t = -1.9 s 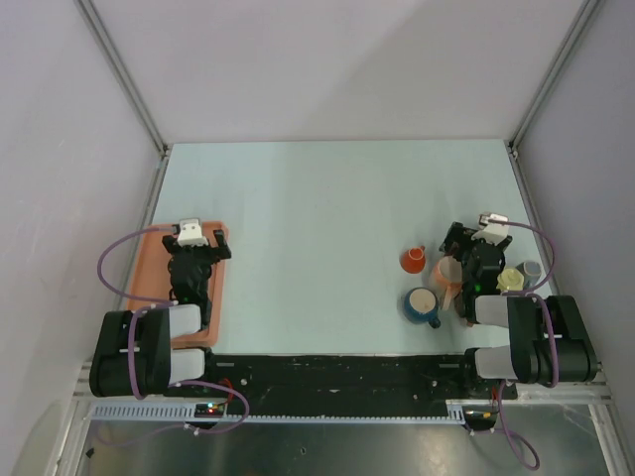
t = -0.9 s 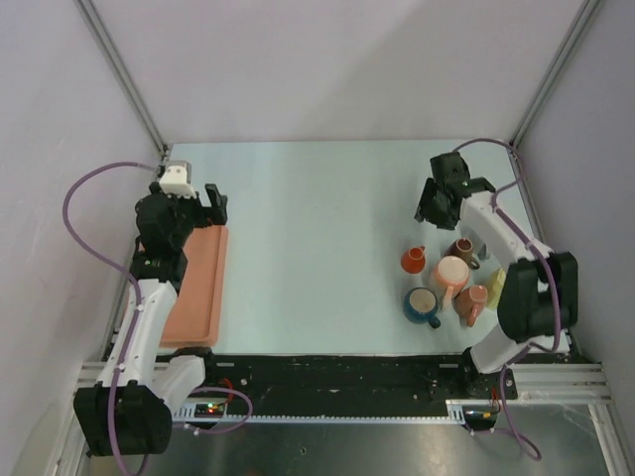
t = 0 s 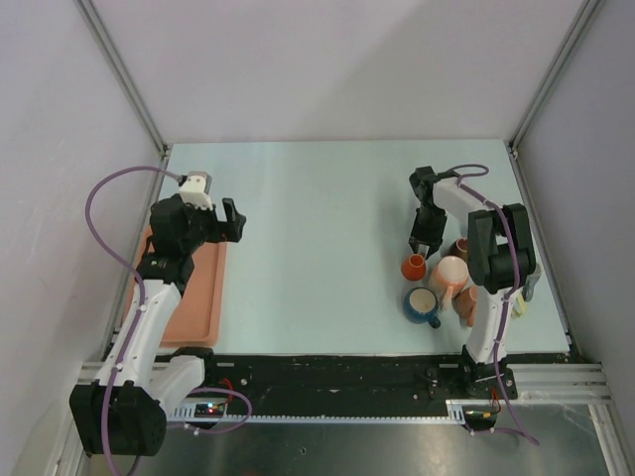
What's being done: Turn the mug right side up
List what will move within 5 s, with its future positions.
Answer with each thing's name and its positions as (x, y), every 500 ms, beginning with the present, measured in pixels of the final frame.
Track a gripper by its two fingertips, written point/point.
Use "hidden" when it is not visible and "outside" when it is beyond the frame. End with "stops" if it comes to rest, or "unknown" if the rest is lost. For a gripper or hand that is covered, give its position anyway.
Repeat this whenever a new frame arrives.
small orange mug: (414, 267) (411, 269) (409, 270) (378, 237) (322, 193) (300, 180) (292, 183) (278, 185) hidden hidden (154, 239)
robot's left gripper: (212, 214)/(244, 217) (213, 214)/(245, 218) (214, 215)/(246, 218) (232, 216)/(260, 224) (279, 206)/(292, 222) (280, 187)/(288, 203) (279, 182)/(285, 195) (284, 192)/(284, 192) (196, 252)/(196, 252) (158, 247)/(158, 247) (164, 243)/(174, 245)
robot's right gripper: (417, 255)/(427, 258) (416, 258)/(420, 259) (413, 260)/(416, 261) (381, 223)/(383, 224) (318, 161)/(320, 161) (297, 156)/(299, 155) (289, 163)/(291, 162) (275, 169)/(285, 166) (320, 191)/(351, 187) (342, 197)/(376, 192) (382, 189)/(418, 192)

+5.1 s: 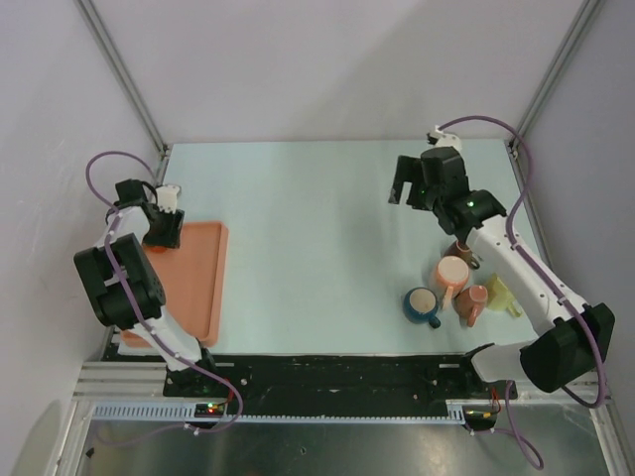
brown patterned mug: (461, 252) (461, 252) (442, 251) (419, 252) (413, 253) (413, 254) (412, 254) (406, 244) (371, 179) (317, 149) (280, 152)
robot's left gripper: (162, 242)/(179, 245) (144, 209)/(177, 214) (175, 199)/(206, 207) (176, 197)/(207, 205) (181, 196)/(212, 206) (186, 195)/(215, 205) (185, 194)/(215, 205) (184, 194)/(214, 205) (213, 175)/(239, 186) (266, 144)/(283, 165) (281, 151)/(287, 155)
robot's right gripper: (394, 190)/(430, 195) (456, 221)/(486, 232) (434, 241)/(455, 247) (400, 228)/(432, 231) (434, 219)/(456, 231) (422, 261)/(439, 243) (420, 264)/(428, 247) (421, 253)/(422, 252) (384, 205)/(385, 204) (301, 168)/(302, 168) (277, 170)/(278, 169)

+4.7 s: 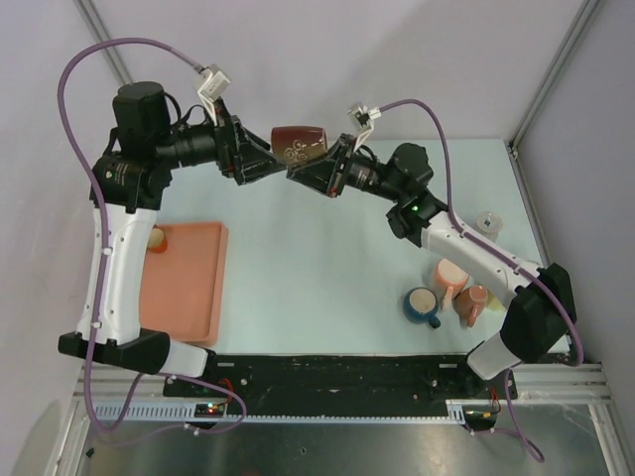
brown patterned mug: (299, 145) (268, 157) (237, 170) (198, 237) (189, 231) stops
large peach mug: (450, 275) (450, 275) (450, 275) (450, 275) (450, 275) (450, 275) (450, 275) (450, 275) (442, 256) (430, 230) (400, 192)
robot's left gripper: (271, 147)/(286, 163) (283, 150)/(285, 151) (250, 165)/(251, 165) (206, 246)/(207, 246) (196, 233)/(201, 234) (182, 226)/(204, 229) (176, 212)/(201, 218) (189, 204)/(213, 211) (187, 201)/(211, 208) (187, 200)/(212, 207) (214, 160)/(244, 170)
robot's right gripper: (289, 171)/(289, 170) (272, 168)/(273, 167) (277, 190)/(293, 181) (328, 213)/(355, 205) (372, 197)/(404, 195) (442, 223)/(478, 231) (449, 275)/(472, 282) (440, 291)/(454, 297) (444, 285)/(455, 289) (449, 278)/(453, 279) (397, 213)/(400, 214)

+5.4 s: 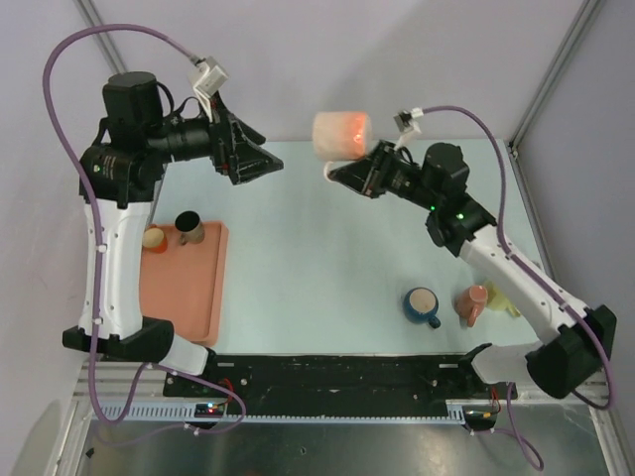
brown patterned mug: (189, 228) (189, 228) (189, 228) hidden hidden hidden (193, 248) (187, 244) (186, 243) stops
large peach mug: (341, 138) (291, 137) (257, 167) (178, 248) (171, 257) (163, 265) (158, 271) stops
robot's left gripper: (265, 140)/(282, 161) (287, 139)/(294, 149) (271, 169)/(272, 169) (176, 259)/(176, 259) (167, 270)/(168, 270) (160, 275)/(174, 279) (151, 252)/(177, 261) (171, 228)/(191, 234) (167, 230)/(190, 226) (170, 244)/(191, 239) (162, 249)/(183, 244)
robot's right gripper: (331, 173)/(333, 173) (287, 177)/(289, 177) (290, 193)/(309, 187) (338, 231)/(368, 224) (353, 222)/(386, 214) (360, 219)/(393, 212) (363, 221)/(396, 213) (365, 229)/(398, 221) (369, 239)/(402, 231) (373, 242)/(406, 235) (374, 242)/(406, 235)

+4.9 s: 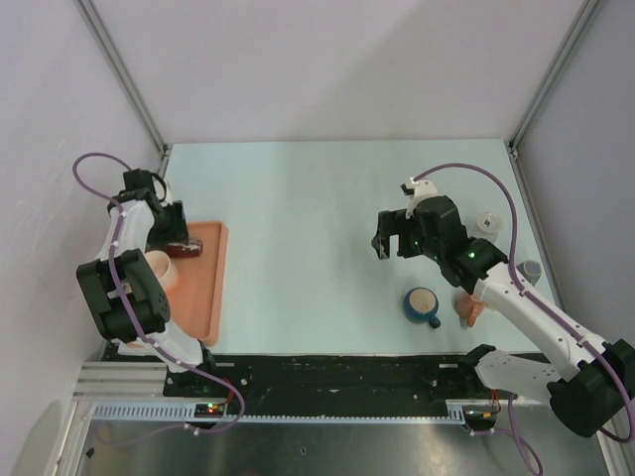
brown patterned mug: (183, 247) (183, 245) (184, 243) (188, 243) (186, 256) (182, 262) (179, 264) (177, 263) (184, 231) (192, 230) (194, 230)
large peach mug: (158, 272) (158, 272) (158, 272) (158, 272) (158, 272) hidden hidden hidden (145, 281) stops
robot's left gripper: (165, 249)/(186, 243) (165, 242)/(186, 240) (169, 232)/(188, 230) (182, 229)/(186, 228) (195, 236)/(195, 236) (190, 240)/(190, 240) (184, 255)/(193, 257) (191, 254)/(191, 254) (191, 219)/(191, 219) (204, 226)/(204, 226) (192, 225)/(212, 230)
robot's right gripper: (374, 241)/(407, 235) (372, 244)/(405, 237) (372, 245)/(404, 238) (373, 243)/(405, 237) (378, 239)/(411, 234) (380, 236)/(413, 232) (384, 235)/(417, 231) (384, 235)/(418, 231) (384, 230)/(418, 226) (382, 232)/(416, 226) (391, 238)/(427, 236)

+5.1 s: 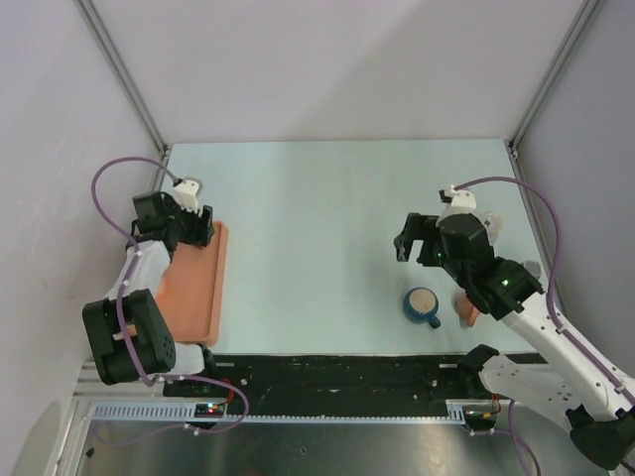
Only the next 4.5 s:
white footed mug: (482, 234) (482, 234) (482, 234) (482, 234) (475, 225) (425, 178) (325, 161) (294, 162) (247, 190) (183, 277)
robot's left gripper: (189, 223)/(213, 230) (169, 183)/(200, 189) (174, 193)/(205, 197) (168, 190)/(200, 194) (172, 193)/(203, 197) (234, 182)/(260, 194) (275, 168)/(291, 177) (290, 166)/(291, 166) (249, 196)/(249, 196) (191, 276)/(191, 276)
robot's right gripper: (397, 239)/(433, 241) (480, 240)/(508, 263) (476, 248)/(503, 248) (481, 249)/(493, 247) (483, 240)/(486, 240) (423, 199)/(426, 199) (321, 186)/(323, 185) (289, 190)/(291, 189) (287, 213)/(308, 206) (315, 223)/(342, 209)

